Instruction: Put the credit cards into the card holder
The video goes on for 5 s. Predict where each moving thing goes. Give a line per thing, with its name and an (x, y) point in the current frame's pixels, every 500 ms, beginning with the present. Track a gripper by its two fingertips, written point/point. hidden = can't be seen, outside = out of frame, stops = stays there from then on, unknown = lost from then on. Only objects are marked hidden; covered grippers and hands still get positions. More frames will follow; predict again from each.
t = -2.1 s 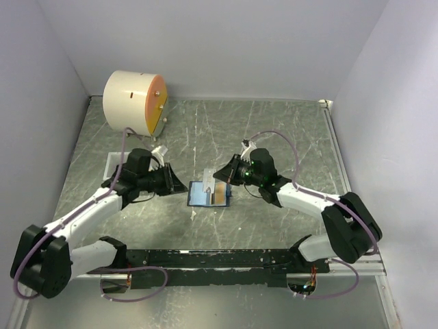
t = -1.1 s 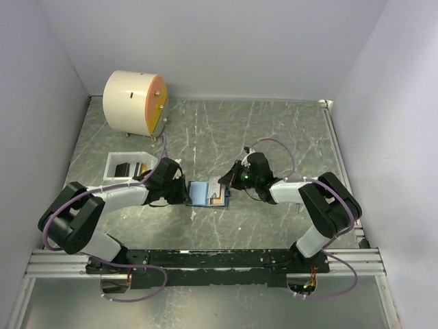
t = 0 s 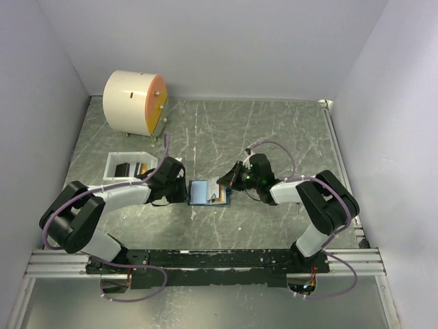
silver credit card: (214, 190) (214, 191) (215, 191) (213, 192) (212, 193) (211, 194) (209, 194) (208, 195) (206, 195) stops
robot's left gripper: (190, 200)/(190, 200) (191, 201)/(191, 201) (192, 201)/(192, 201) (192, 201)/(192, 201) (193, 201)/(193, 201) (194, 202)/(194, 202) (194, 202)/(195, 202) (194, 202)/(194, 202) (193, 195)/(201, 194) (195, 191)/(206, 190) (196, 190)/(207, 189)
robot's right gripper: (218, 181)/(218, 181) (219, 183)/(219, 183) (219, 184)/(220, 184) (218, 185)/(219, 185) (214, 185)/(215, 186) (212, 187)/(218, 188) (207, 190)/(214, 191) (207, 193)/(211, 193) (213, 188)/(217, 187) (219, 190)/(222, 189) (218, 190)/(221, 189)

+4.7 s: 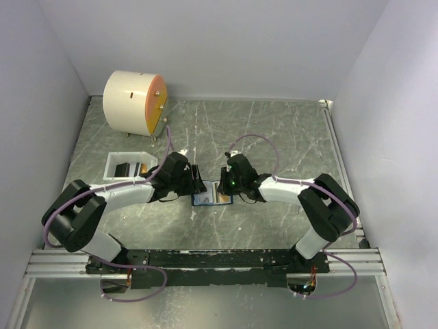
robot's left gripper: (195, 191)/(206, 189) (196, 191)/(207, 189) (203, 191)/(213, 189) (210, 186)/(218, 184) (211, 189)/(213, 188) (200, 187)/(204, 186) (168, 166)/(181, 166) (124, 158)/(142, 159) (126, 168)/(146, 172) (121, 169)/(140, 173) (112, 168)/(130, 172)
robot's right gripper: (218, 190)/(221, 189) (218, 190)/(221, 189) (218, 190)/(221, 190) (217, 190)/(220, 190) (226, 185)/(230, 185) (220, 181)/(224, 181) (214, 189)/(219, 189) (211, 188)/(216, 188) stops

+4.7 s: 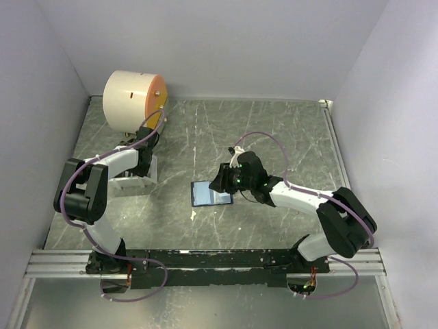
white card tray: (132, 172) (131, 172) (129, 171) (129, 171) (129, 172) (130, 172) (135, 174) (137, 174) (139, 175) (140, 177) (142, 178)
robot's left gripper: (117, 168)/(135, 173) (109, 167)/(127, 171) (108, 166)/(125, 170) (106, 167)/(123, 170) (105, 167)/(123, 170) (105, 168)/(122, 170) (118, 165)/(138, 167) (127, 169)/(146, 174) (121, 169)/(139, 173) (117, 165)/(136, 169) (117, 168)/(136, 170)
robot's right gripper: (210, 186)/(215, 185) (204, 183)/(210, 182) (185, 174)/(190, 176) (165, 168)/(173, 171) (146, 171)/(154, 174) (143, 171)/(146, 173) (155, 177)/(159, 179) (158, 177)/(161, 179) (160, 177)/(163, 179) stops

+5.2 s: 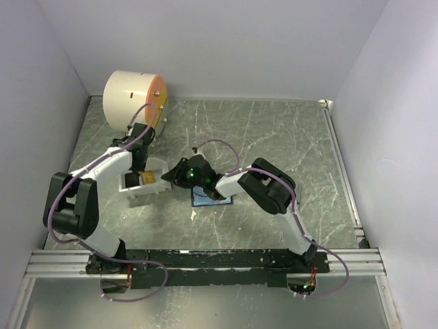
white card tray: (144, 178) (148, 173) (151, 170) (151, 171) (152, 171) (152, 171) (152, 170) (154, 169) (156, 169) (157, 172) (157, 174)
robot's left gripper: (113, 166)/(132, 168) (126, 162)/(146, 163) (144, 164)/(163, 167) (140, 167)/(158, 170) (133, 168)/(151, 170) (132, 166)/(150, 168) (131, 163)/(149, 166) (129, 161)/(146, 164) (141, 161)/(159, 162) (140, 171)/(155, 171) (133, 174)/(148, 172)
robot's right gripper: (165, 177)/(168, 179) (170, 172)/(173, 174) (171, 171)/(174, 174) (171, 172)/(175, 174) (172, 172)/(176, 174) (172, 172)/(176, 175) (172, 172)/(176, 175) (172, 172)/(176, 175) (175, 171)/(179, 174) (176, 176)/(182, 178) (173, 159)/(181, 158)

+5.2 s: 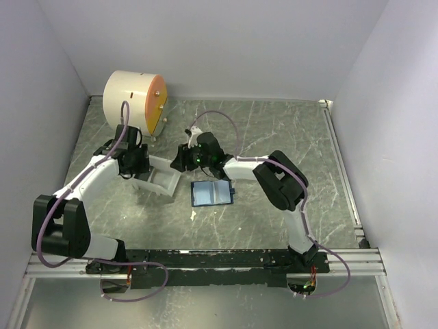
robot's left gripper: (132, 172)/(147, 170) (133, 162)/(150, 167) (145, 165)/(158, 178) (143, 167)/(155, 180) (142, 165)/(152, 176) (136, 158)/(146, 168) (139, 158)/(148, 168) (147, 164)/(160, 180) (143, 161)/(154, 175) (142, 158)/(152, 170) (138, 156)/(148, 168)
robot's right gripper: (171, 166)/(178, 163) (171, 176)/(173, 175) (171, 180)/(173, 179) (172, 182)/(174, 180) (172, 181)/(173, 180) (172, 181)/(173, 180) (172, 182)/(174, 181) (173, 181)/(174, 180) (173, 180)/(174, 179) (172, 180)/(174, 179) (171, 185)/(172, 183)

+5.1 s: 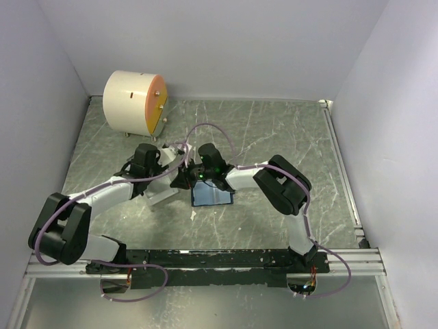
robot's left gripper: (137, 157)/(148, 168) (134, 159)/(146, 169) (129, 155)/(143, 165) (132, 155)/(145, 166) (133, 153)/(146, 163) (131, 150)/(146, 160) (141, 157)/(154, 171) (139, 160)/(149, 171) (141, 160)/(149, 170) (140, 160)/(147, 169) (144, 164)/(144, 164)

